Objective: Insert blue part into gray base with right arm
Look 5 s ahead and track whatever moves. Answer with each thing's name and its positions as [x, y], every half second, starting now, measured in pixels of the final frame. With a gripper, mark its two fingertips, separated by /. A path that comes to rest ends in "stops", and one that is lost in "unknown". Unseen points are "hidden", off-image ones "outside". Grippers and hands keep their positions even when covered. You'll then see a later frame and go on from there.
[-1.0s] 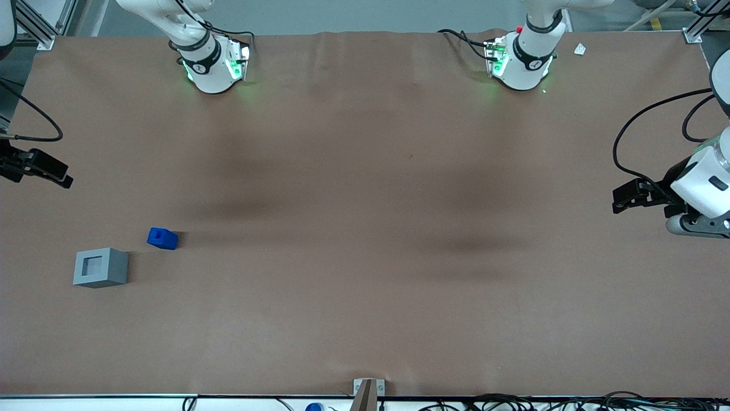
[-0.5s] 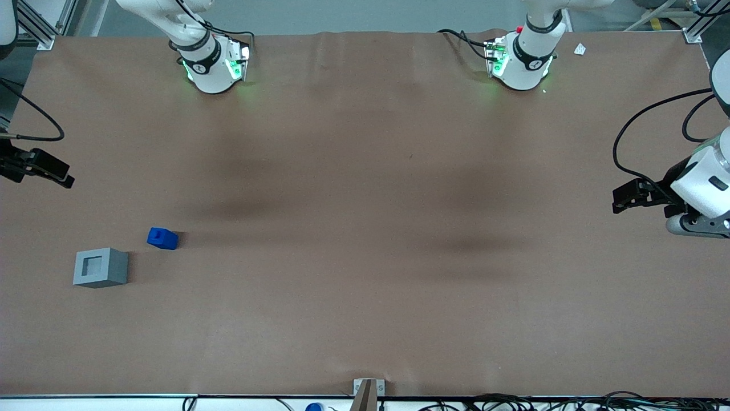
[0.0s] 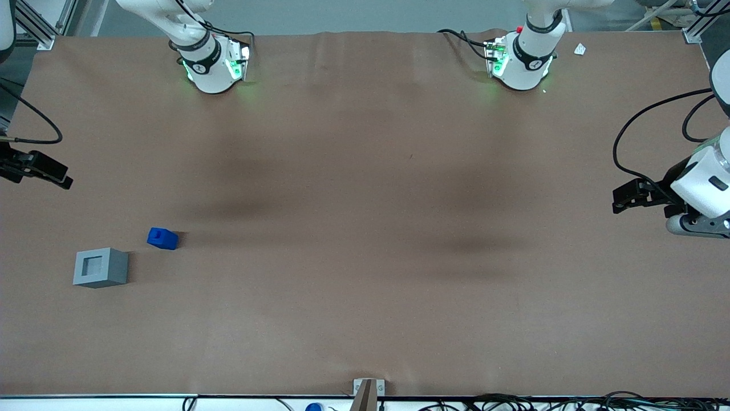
blue block part: [162, 239] [162, 239] [162, 239] [162, 239] [162, 239] [162, 239] [158, 239] [150, 240] [101, 253] [85, 259] [84, 263]
gripper: [25, 180]/[70, 185] [53, 204]/[94, 209] [113, 232]/[147, 235] [134, 234]/[165, 237] [137, 233]/[167, 237] [144, 233]/[170, 237] [151, 234]/[166, 237] [139, 236]/[156, 237] [80, 252]/[99, 247] [69, 258]/[88, 254] [67, 264]/[85, 261]

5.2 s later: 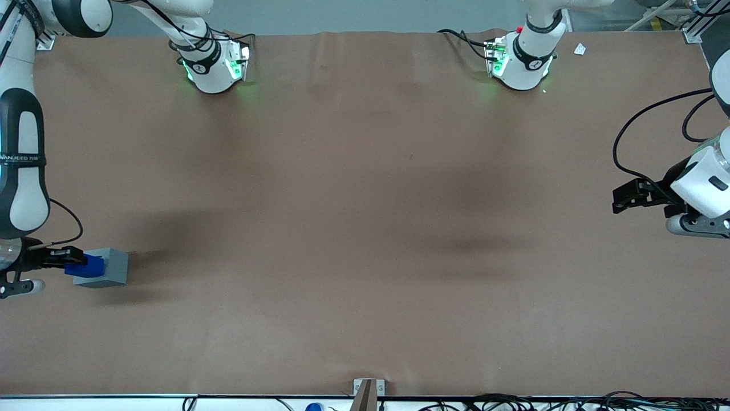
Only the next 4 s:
gripper: [68, 265]/[86, 261] [69, 265]/[87, 262] [64, 263]/[82, 261] [67, 262]/[84, 261] [65, 262]/[82, 260] [66, 263]/[84, 262] [58, 264]/[88, 262] [36, 265]/[72, 263] [8, 212]/[48, 210]

